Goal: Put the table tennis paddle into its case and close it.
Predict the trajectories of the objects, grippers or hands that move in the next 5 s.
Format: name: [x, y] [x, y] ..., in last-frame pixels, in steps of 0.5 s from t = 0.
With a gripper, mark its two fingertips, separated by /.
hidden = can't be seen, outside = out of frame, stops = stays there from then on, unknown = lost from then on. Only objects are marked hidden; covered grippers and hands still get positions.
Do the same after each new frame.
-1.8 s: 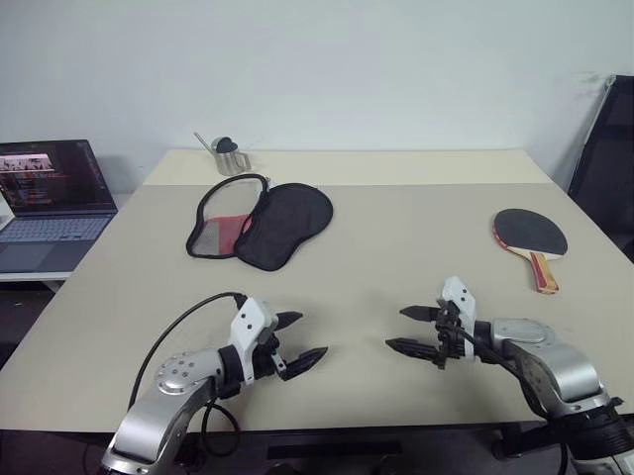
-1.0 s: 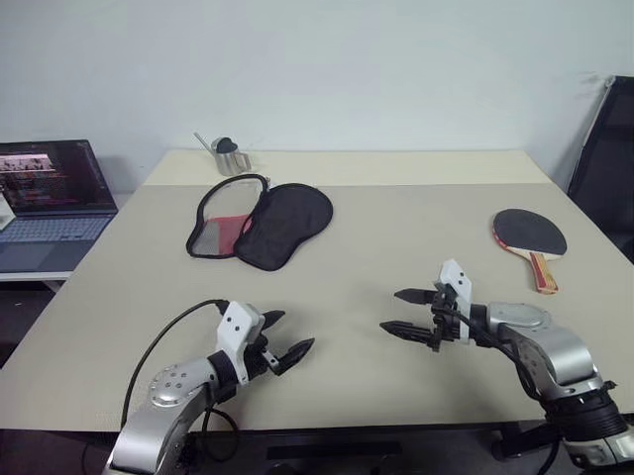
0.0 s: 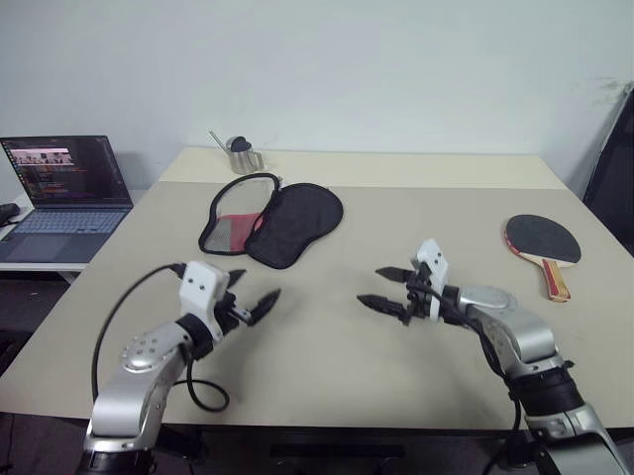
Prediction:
black and red paddle case: [273, 220] [273, 220] [273, 220] [276, 218] [281, 217] [286, 217] [313, 224] [337, 232] stops
left gripper: [247, 270]/[280, 289] [236, 265]/[269, 276] [224, 260]/[257, 263] [230, 253]/[262, 253] [245, 249]/[271, 251] [261, 244]/[279, 248] [285, 252]/[307, 253] [299, 259]/[327, 259] [269, 242]/[294, 248] [240, 224]/[261, 237] [239, 222]/[258, 238]
right gripper: [374, 271]/[357, 297] [368, 253]/[350, 280] [361, 236]/[343, 264] [362, 226]/[343, 253] [368, 222]/[348, 249] [374, 219]/[353, 244] [385, 222]/[364, 246] [396, 224]/[373, 247] [382, 233]/[365, 257] [367, 243]/[356, 266] [362, 247]/[354, 267]

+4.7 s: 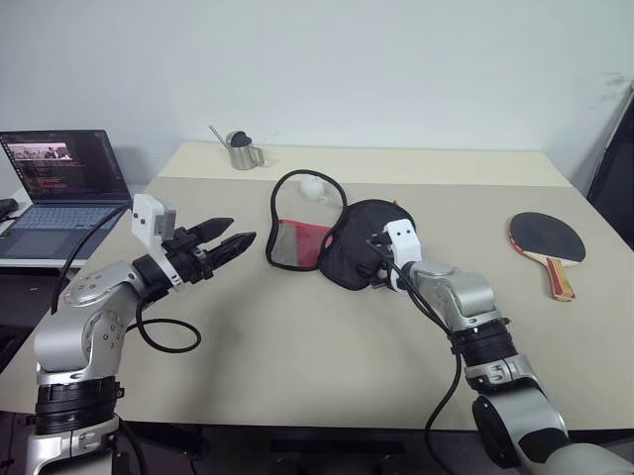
black and red paddle case: [337, 232] [336, 232] [335, 232] [339, 236] [348, 242] [356, 247] [358, 247] [363, 247] stops
left gripper: [235, 220]/[257, 234] [242, 224]/[259, 242] [248, 229]/[262, 250] [262, 236]/[276, 260] [283, 240]/[296, 268] [300, 244]/[312, 274] [302, 240]/[314, 270] [304, 241]/[316, 271] [307, 241]/[318, 270] [322, 228]/[338, 255] [359, 230]/[374, 260]
right gripper: [365, 246]/[355, 268] [361, 247]/[353, 267] [357, 248]/[351, 265] [367, 253]/[363, 265] [385, 256]/[381, 266] [400, 259]/[396, 267] [404, 260]/[400, 268] [412, 259]/[408, 268] [424, 236]/[413, 258] [482, 218]/[458, 241] [519, 223]/[510, 248]

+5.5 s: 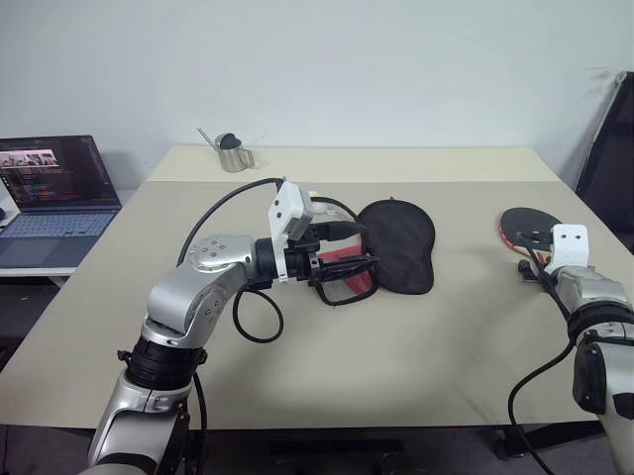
black and red paddle case: [364, 250] [362, 250] [358, 250] [358, 250] [349, 247] stops
table tennis paddle: [536, 242] [521, 241] [501, 247] [486, 260] [471, 260] [462, 256] [449, 242] [399, 224] [379, 228] [384, 229] [386, 230]
left gripper: [367, 228]/[380, 259] [362, 231]/[377, 264] [354, 240]/[367, 272] [355, 246]/[366, 279] [338, 256]/[348, 289] [320, 257]/[332, 289] [297, 262]/[309, 293] [286, 260]/[300, 290] stops
right gripper: [520, 241]/[518, 263] [519, 253]/[516, 267] [510, 262]/[505, 277] [498, 273]/[490, 293] [481, 265]/[467, 286] [478, 268]/[467, 280] [465, 258]/[453, 267] [416, 245]/[404, 252] [395, 248]/[383, 255] stops

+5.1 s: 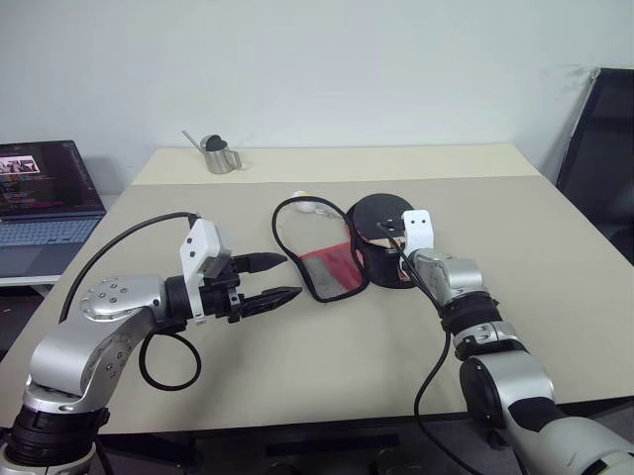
black and red paddle case: [349, 247] [349, 247] [349, 247] [359, 246] [359, 246] [361, 245] [378, 236] [396, 230] [396, 234] [391, 241] [391, 241]
table tennis paddle: [385, 230] [384, 234] [385, 236] [394, 237] [394, 237] [395, 237] [399, 237] [399, 237] [397, 236] [391, 235] [391, 235]
left gripper: [288, 258]/[302, 289] [270, 242]/[290, 269] [218, 222]/[247, 237] [220, 241]/[244, 251] [253, 242]/[275, 252] [288, 238]/[307, 250] [330, 221]/[346, 236] [360, 215]/[381, 229] [358, 214]/[378, 229] [332, 210]/[350, 227] [305, 221]/[323, 239]
right gripper: [397, 248]/[385, 255] [390, 238]/[375, 252] [382, 206]/[360, 231] [384, 222]/[361, 246] [385, 229]/[363, 255] [387, 235]/[365, 262] [391, 233]/[371, 260] [398, 231]/[377, 257] [403, 227]/[381, 250] [416, 221]/[388, 236] [417, 224]/[393, 239]

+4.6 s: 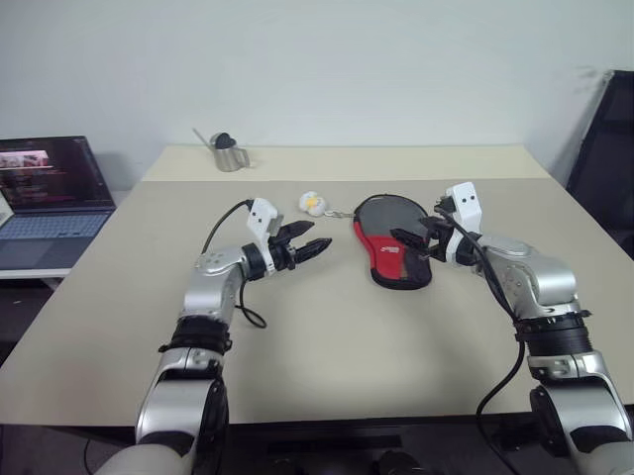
black and red paddle case: [391, 241] [391, 241] [391, 241] [389, 241] [385, 242] [382, 242] [376, 249] [369, 255] stops
table tennis paddle: [391, 235] [391, 235] [391, 235] [389, 235] [385, 235] [382, 236] [375, 242] [368, 249] stops
left gripper: [315, 224]/[332, 239] [303, 221]/[321, 239] [291, 218]/[311, 239] [282, 216]/[303, 239] [280, 217]/[300, 240] [280, 225]/[298, 248] [277, 251]/[292, 277] [273, 278]/[286, 305] [274, 283]/[287, 311] [275, 279]/[287, 307] [275, 275]/[287, 304]
right gripper: [418, 220]/[390, 232] [416, 225]/[394, 241] [414, 230]/[398, 250] [411, 234]/[399, 255] [406, 238]/[395, 256] [401, 245]/[392, 257] [395, 255]/[387, 264] [389, 264]/[381, 271] [390, 269]/[381, 275] [389, 262]/[380, 268] [394, 252]/[382, 264]

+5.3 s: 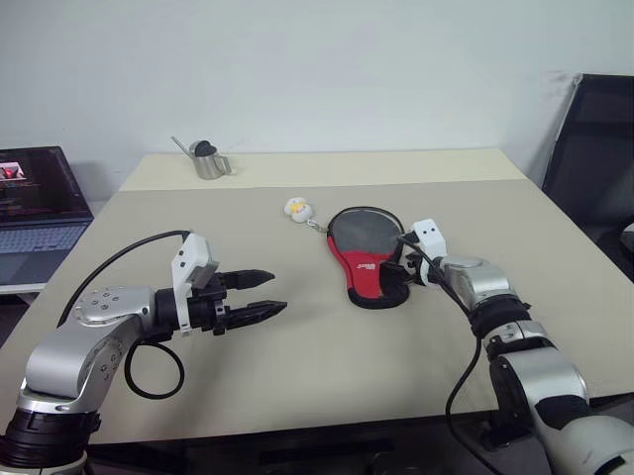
black and red paddle case: [369, 257] [363, 257] [358, 257] [342, 267] [348, 291] [351, 326] [357, 340] [361, 348] stops
table tennis paddle: [367, 249] [361, 250] [355, 251] [340, 260] [347, 281] [349, 314] [355, 327] [359, 334] stops
left gripper: [275, 275]/[287, 304] [275, 280]/[287, 308] [273, 287]/[285, 316] [263, 331]/[272, 363] [242, 346]/[252, 383] [249, 355]/[257, 397] [260, 349]/[264, 391] [265, 347]/[269, 388] [266, 343]/[271, 382] [266, 331]/[275, 366] [261, 303]/[277, 332]
right gripper: [398, 243]/[381, 264] [388, 249]/[376, 265] [378, 259]/[371, 266] [363, 271]/[354, 278] [368, 297]/[359, 304] [372, 333]/[363, 339] [379, 348]/[370, 354] [384, 354]/[374, 363] [389, 343]/[372, 363] [394, 322]/[366, 344] [361, 282]/[338, 310]

